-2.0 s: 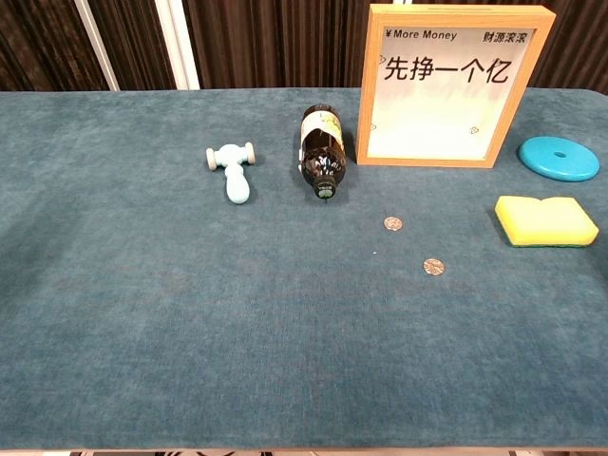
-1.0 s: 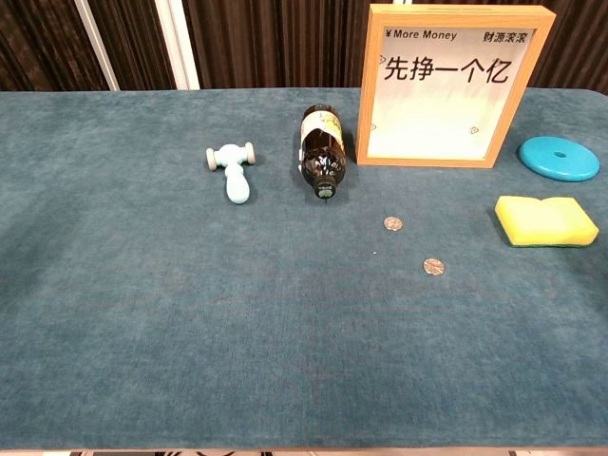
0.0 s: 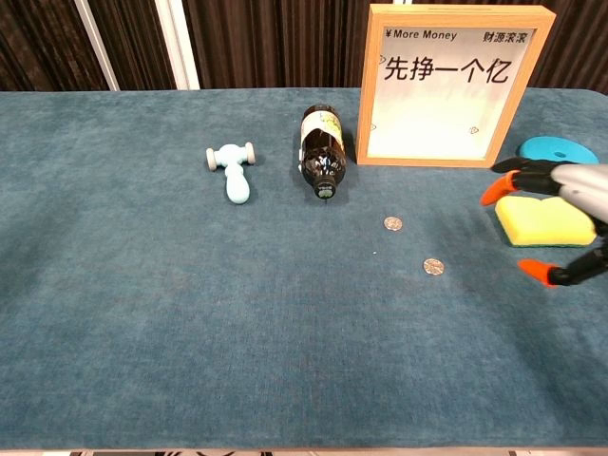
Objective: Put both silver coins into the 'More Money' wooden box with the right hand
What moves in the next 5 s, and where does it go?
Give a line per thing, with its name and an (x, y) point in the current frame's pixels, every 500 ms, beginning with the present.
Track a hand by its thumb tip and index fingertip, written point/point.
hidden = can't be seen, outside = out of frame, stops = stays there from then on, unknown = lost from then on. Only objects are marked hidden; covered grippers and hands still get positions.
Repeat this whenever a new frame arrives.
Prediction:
five-fingered robot hand: (520, 263)/(483, 202) (465, 272)/(444, 234) (457, 274)/(437, 246) (448, 276)/(431, 254) (449, 276)/(434, 256) (447, 280)/(431, 261) (444, 278)/(429, 260) (440, 276)/(427, 259) (434, 270)/(425, 259) (429, 265)/(422, 258) (424, 261)/(420, 256)

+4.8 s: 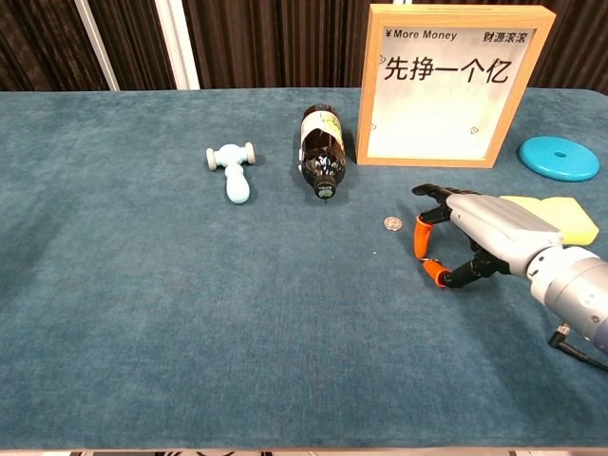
silver coin: (428, 259) (427, 256) (428, 253) (430, 250) (431, 249) (433, 241) (443, 183) hidden hidden hidden hidden
five-fingered robot hand: (426, 262)/(420, 256) (423, 259)/(419, 255) (425, 256)/(421, 251) (427, 254)/(424, 248) (427, 253)/(424, 247) (429, 245)/(426, 239) (438, 186)/(437, 181) (452, 37)/(450, 31) outside outside outside

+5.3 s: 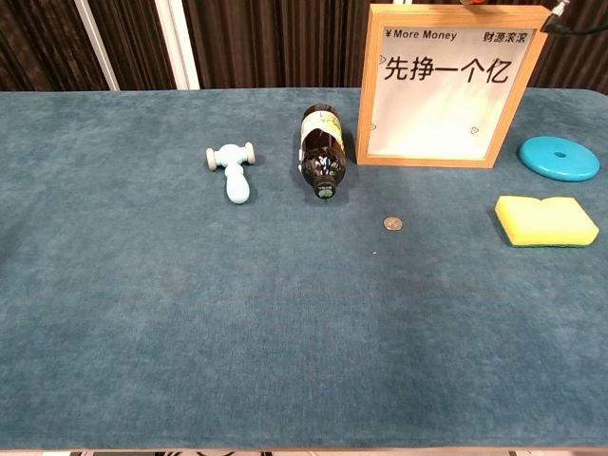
silver coin: hidden (463, 1) (462, 1) (465, 4) (465, 5) (465, 6) (458, 43) (440, 132) (436, 150) stops
five-fingered robot hand: (464, 0)/(461, 0) (464, 0)/(460, 0) (463, 0)/(459, 0) (465, 1)/(462, 0) (466, 2)/(462, 0) (467, 1)/(463, 0) (467, 1)/(463, 0) outside outside (536, 119)/(517, 65) (486, 211)/(470, 164)

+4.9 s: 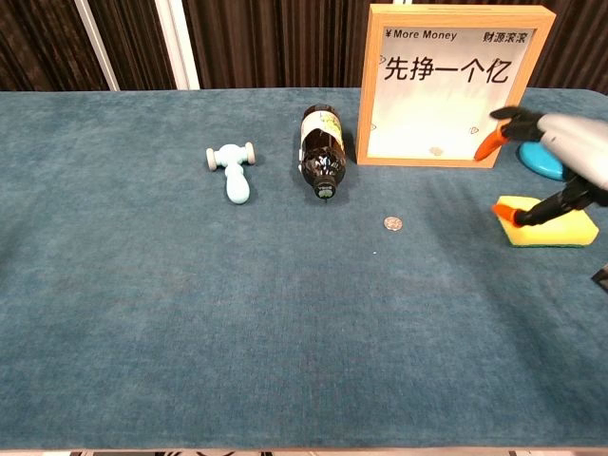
five-fingered robot hand: (494, 207)/(477, 159) (454, 224)/(441, 187) (441, 231)/(429, 199) (414, 237)/(403, 211) (408, 235)/(397, 216) (405, 239)/(393, 221) (404, 237)/(393, 219) (404, 236)/(393, 219) stops

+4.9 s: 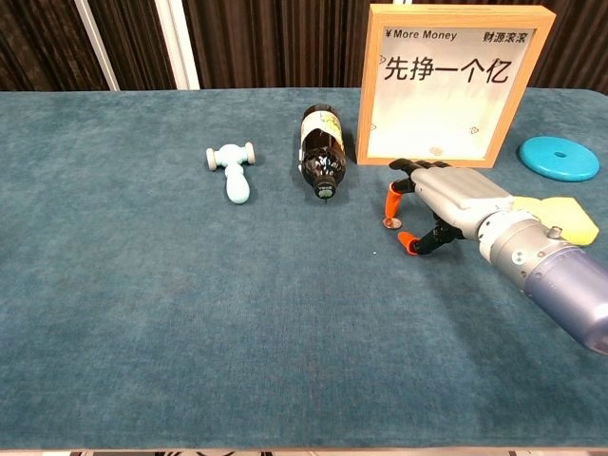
silver coin: (392, 223) (394, 227) (396, 228) (397, 227) (397, 225) (397, 216) (398, 190) (428, 81) hidden hidden hidden
five-fingered robot hand: (400, 235)/(389, 218) (398, 234)/(390, 222) (397, 232)/(393, 224) (397, 229)/(394, 224) (397, 227)/(395, 222) (396, 219)/(396, 213) (398, 194)/(397, 187) (429, 83)/(429, 76) outside outside outside

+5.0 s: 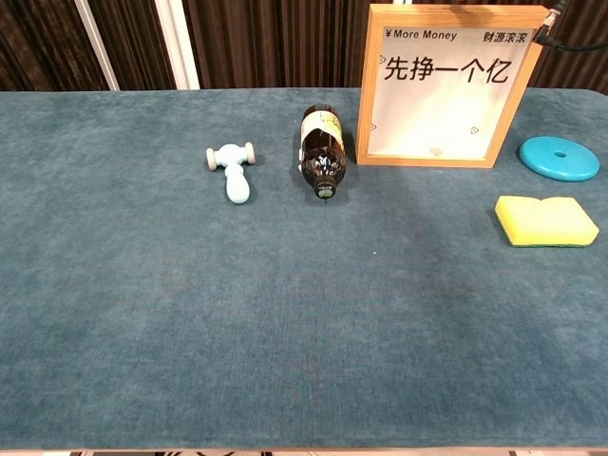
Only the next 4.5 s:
silver coin: (436, 150) (436, 150) (436, 150) (436, 150) (436, 150) (436, 150) (445, 151) (462, 151) stops
silver coin: hidden (453, 0) (454, 2) (456, 3) (458, 4) (460, 5) (419, 114) (385, 148) (379, 149) (379, 149)

